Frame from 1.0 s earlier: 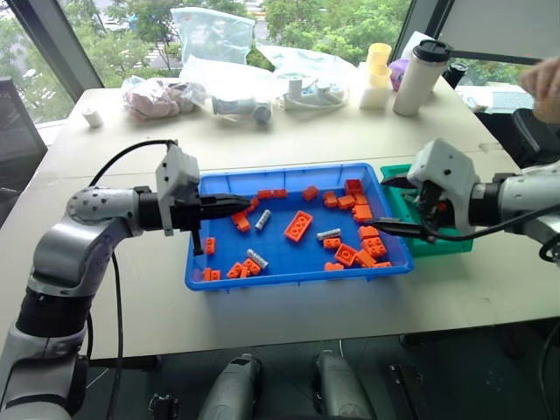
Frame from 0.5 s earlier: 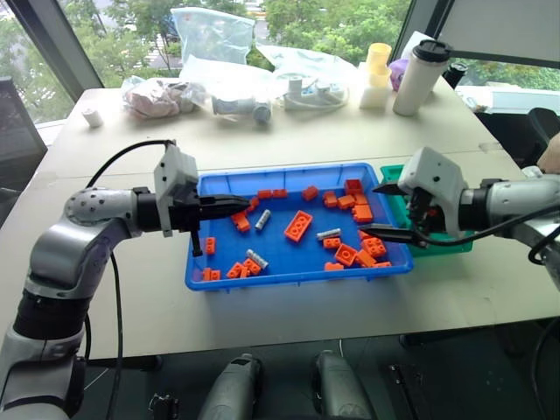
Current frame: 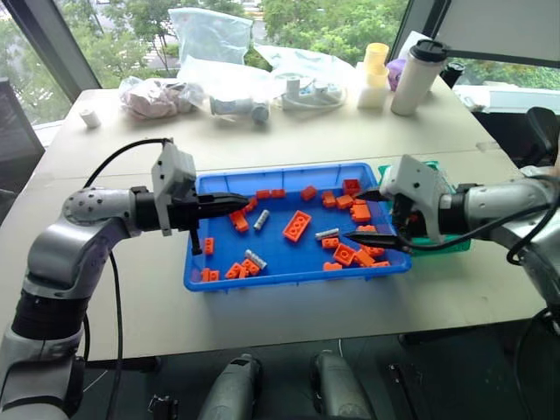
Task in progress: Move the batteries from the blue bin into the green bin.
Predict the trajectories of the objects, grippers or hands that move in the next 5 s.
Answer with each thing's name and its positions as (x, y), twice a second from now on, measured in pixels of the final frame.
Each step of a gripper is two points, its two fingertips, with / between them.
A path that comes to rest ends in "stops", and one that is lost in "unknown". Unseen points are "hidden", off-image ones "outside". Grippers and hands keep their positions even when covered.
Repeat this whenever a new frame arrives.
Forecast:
silver battery: (262, 220) (262, 220) (262, 220) (262, 219) (372, 163) (419, 223) (419, 223) hidden hidden hidden (419, 223)
silver battery: (328, 234) (328, 234) (328, 234) (328, 234) (328, 234) (328, 234) (328, 234) (328, 234) (328, 234) (377, 206) (437, 170)
left gripper: (249, 200)/(249, 204) (234, 192)/(234, 195) (232, 199)/(232, 202) (234, 199)/(234, 202) (242, 201)/(242, 204) (255, 199)/(255, 203) (256, 199)/(256, 202) (251, 202)/(251, 206) stops
right gripper: (353, 196)/(343, 234) (272, 194)/(259, 226) (257, 205)/(250, 231) (259, 209)/(254, 230) (373, 151)/(367, 159) (440, 172)/(417, 199) (345, 190)/(327, 224) (348, 210)/(338, 236) (337, 215)/(323, 241) (381, 199)/(371, 213) (440, 171)/(436, 177)

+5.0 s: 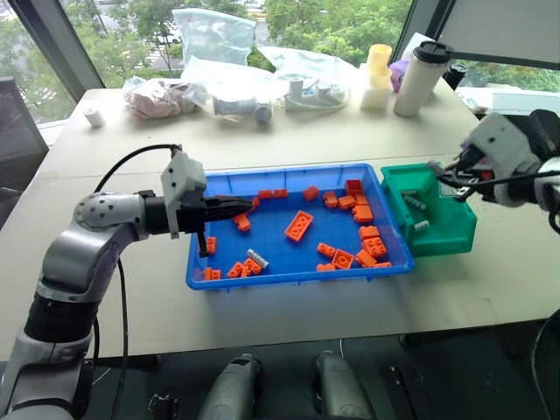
silver battery: (419, 223) (409, 216) hidden hidden (406, 206) (406, 206) (406, 206) (406, 206) hidden (406, 206) (406, 206)
silver battery: (437, 170) (416, 228) hidden (418, 228) (418, 228) (418, 228) (418, 228) (418, 228) hidden (418, 228) (418, 228)
silver battery: (256, 259) (256, 259) (256, 259) (256, 259) (251, 256) (243, 249) (243, 249) (243, 250) (284, 194) (422, 183) (411, 192)
left gripper: (253, 203)/(253, 207) (257, 201)/(257, 205) (256, 202)/(256, 206) (252, 203)/(252, 206) (251, 202)/(251, 205) (250, 203)/(250, 207) (249, 203)/(249, 207) (238, 197)/(238, 200) (242, 195)/(242, 199) (263, 197)/(263, 200) (267, 198)/(267, 201)
right gripper: (440, 171)/(436, 177) (419, 147)/(388, 179) (283, 213)/(267, 243) (265, 232)/(251, 259) (262, 242)/(255, 261) (263, 244)/(262, 255) (260, 234)/(258, 251) (242, 245)/(237, 261) (283, 194)/(280, 199) (422, 181)/(416, 186) (432, 165)/(398, 192)

